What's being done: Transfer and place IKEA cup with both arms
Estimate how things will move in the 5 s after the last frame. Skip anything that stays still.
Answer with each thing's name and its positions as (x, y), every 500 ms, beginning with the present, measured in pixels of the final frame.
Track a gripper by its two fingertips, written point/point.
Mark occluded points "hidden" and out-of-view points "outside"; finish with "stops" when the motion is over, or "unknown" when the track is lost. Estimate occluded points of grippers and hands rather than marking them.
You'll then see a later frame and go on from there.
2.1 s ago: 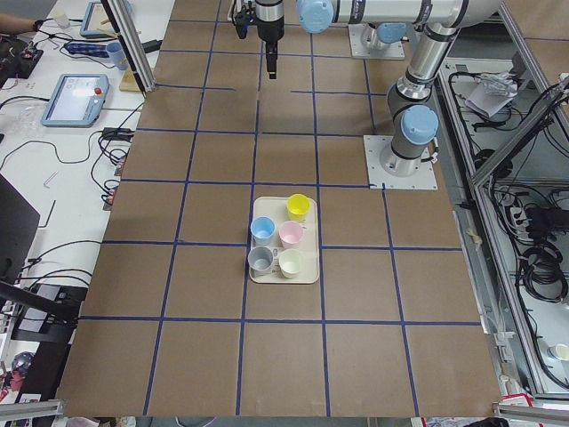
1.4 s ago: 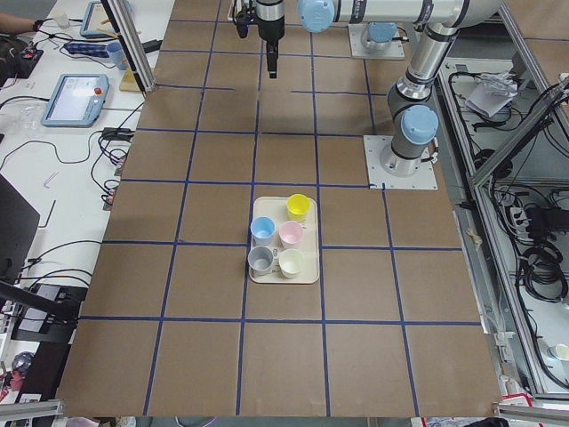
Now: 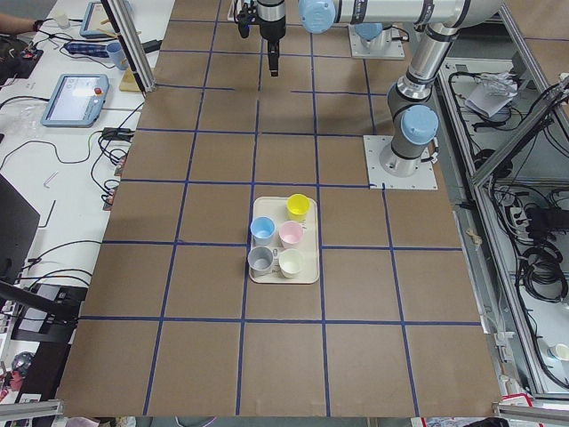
robot's left gripper: (275, 76)/(274, 57) (273, 70)/(273, 48) (272, 61)/(271, 36) (273, 44)/(269, 17) (271, 31)/(266, 3) (267, 19)/outside (266, 16)/outside (265, 15)/outside (264, 5)/outside (268, 4)/outside outside

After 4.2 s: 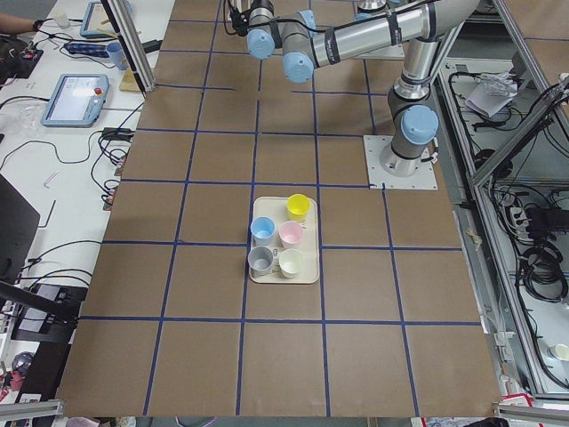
robot's left gripper: (266, 5)/outside (269, 1)/outside outside outside outside outside outside outside outside stops

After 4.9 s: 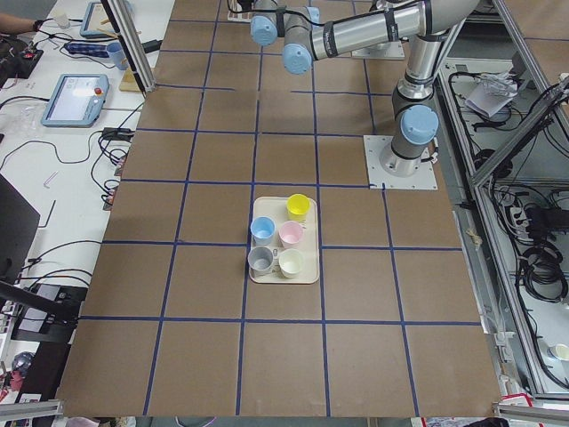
light blue plastic cup: hidden hidden hidden hidden (249, 57) (256, 99) (264, 144) (262, 175) (261, 188) (262, 195) (263, 202)
robot's left gripper: outside outside outside (241, 1)/(241, 1) (237, 44)/(236, 43) (249, 86)/(249, 85) (266, 139)/(266, 139) (266, 170)/(266, 170) (265, 190)/(266, 189) (266, 198)/(266, 198) (266, 201)/(268, 198)

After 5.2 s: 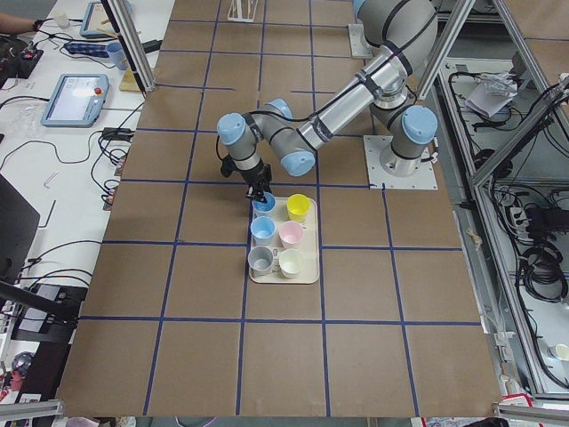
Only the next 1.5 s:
robot's left gripper: (266, 203)/(269, 196) (258, 193)/(267, 172) (248, 137)/(255, 116) (258, 82)/(262, 63)

